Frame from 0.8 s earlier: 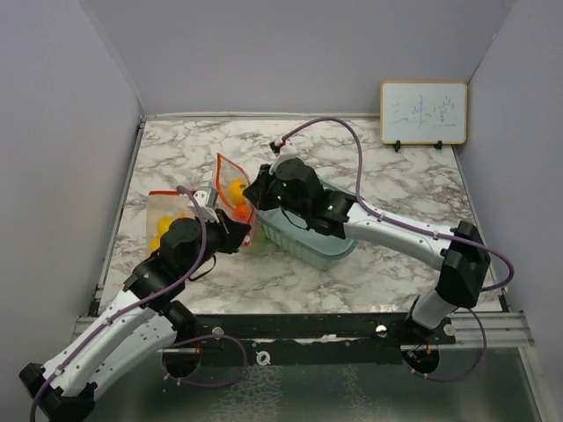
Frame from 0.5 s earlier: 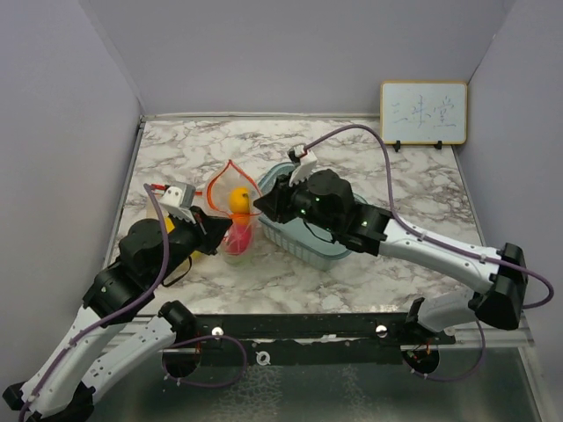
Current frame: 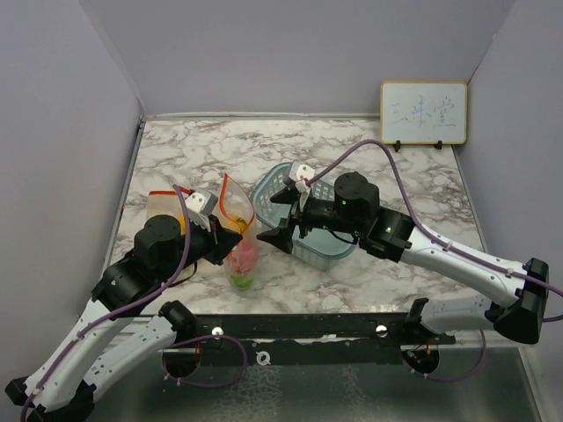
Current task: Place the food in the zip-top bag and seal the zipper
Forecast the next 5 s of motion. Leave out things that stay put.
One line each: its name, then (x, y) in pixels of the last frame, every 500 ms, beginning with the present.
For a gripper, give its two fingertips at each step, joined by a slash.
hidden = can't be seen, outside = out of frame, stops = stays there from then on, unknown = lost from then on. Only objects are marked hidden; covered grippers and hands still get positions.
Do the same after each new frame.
clear zip-top bag with red zipper: (238, 234) (241, 246) (247, 259) (249, 262) (250, 276) (252, 276) (253, 272) (252, 270) (245, 264) (249, 274) (253, 274)
red apple: (242, 258) (245, 272) (248, 278) (249, 279) (249, 275) (250, 271) (251, 267) (250, 265) (242, 264) (249, 272) (251, 273)
green apple: (243, 278) (243, 292) (247, 304) (247, 307) (245, 301) (243, 297) (241, 293) (240, 291) (230, 288) (237, 298) (237, 297)
yellow fruit: (236, 225) (243, 236) (250, 250) (252, 255) (265, 261) (272, 260) (276, 257) (276, 257) (266, 260) (269, 263) (272, 263)
orange fruit: (240, 240) (245, 252) (251, 261) (252, 264) (261, 272) (265, 273) (269, 272) (267, 272) (257, 274) (262, 276) (264, 276)
robot's left gripper: (241, 235)/(241, 235) (242, 255)/(242, 255) (236, 255)/(236, 255) (239, 256)/(239, 256) (240, 256)/(240, 256) (211, 233)/(236, 256) (225, 236)/(244, 260) (236, 243)/(241, 249) (235, 242)/(235, 242) (244, 252)/(244, 252) (246, 252)/(246, 252)
robot's right gripper: (257, 235)/(270, 200) (248, 233)/(252, 196) (264, 267)/(247, 230) (254, 272)/(237, 241) (243, 257)/(242, 255) (249, 245)/(249, 244) (251, 242)/(250, 241) (249, 241)/(249, 240) (251, 259)/(246, 219) (241, 252)/(231, 224) (241, 258)/(234, 245)

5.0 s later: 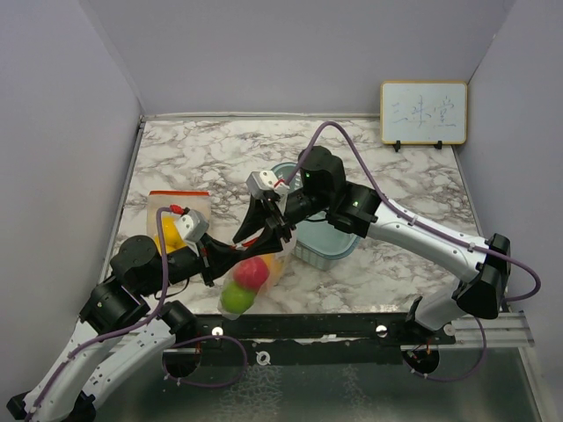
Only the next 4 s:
clear zip-top bag with red zipper: (253, 274) (249, 275) (244, 275) (233, 275) (227, 267) (218, 263) (211, 256) (212, 237) (220, 221)
red apple: (251, 273) (245, 273) (240, 273) (229, 275) (223, 268) (209, 261) (195, 258) (202, 244) (215, 234)
green apple: (237, 297) (231, 298) (225, 298) (213, 301) (211, 294) (192, 284) (179, 280) (194, 268) (222, 260)
yellow fruit: (272, 263) (267, 264) (262, 266) (250, 270) (244, 261) (238, 265) (231, 264) (232, 244) (236, 218)
orange fruit: (264, 276) (259, 278) (255, 280) (239, 284) (234, 276) (223, 277) (212, 275) (219, 256) (235, 236)
robot's left gripper: (246, 252)/(246, 252) (246, 252)/(247, 252) (244, 252)/(244, 252) (227, 249)/(227, 249) (225, 247)/(225, 247) (193, 234)/(194, 234) (175, 231)/(175, 231) (178, 219)/(178, 219) (176, 199)/(208, 191)
robot's right gripper: (241, 258)/(234, 245) (238, 255)/(232, 241) (234, 246)/(233, 244) (234, 239)/(234, 237) (235, 243)/(234, 241) (237, 229)/(237, 227) (271, 216)/(271, 214) (275, 220)/(290, 191) (277, 206)/(300, 184)

